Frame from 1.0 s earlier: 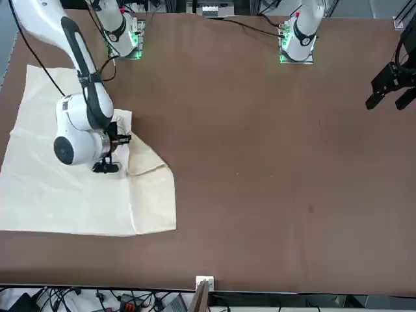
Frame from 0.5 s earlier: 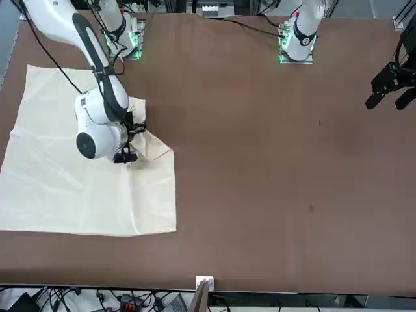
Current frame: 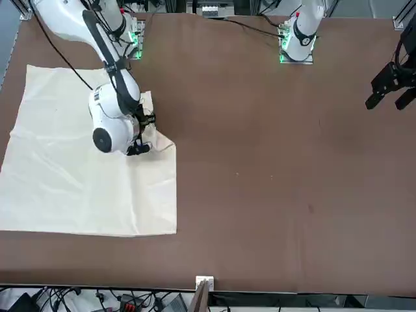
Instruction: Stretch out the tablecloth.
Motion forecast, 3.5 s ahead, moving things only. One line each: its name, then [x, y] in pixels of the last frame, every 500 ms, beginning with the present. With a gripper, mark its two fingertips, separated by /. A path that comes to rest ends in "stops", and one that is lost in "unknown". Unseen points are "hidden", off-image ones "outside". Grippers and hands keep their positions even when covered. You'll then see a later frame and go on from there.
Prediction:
left gripper: [155, 116]/[155, 119] [161, 111]/[161, 113] [169, 102]/[170, 107] [176, 96]/[177, 102] [175, 103]/[176, 110] [156, 128]/[157, 136] [112, 155]/[114, 165] [64, 158]/[68, 172]

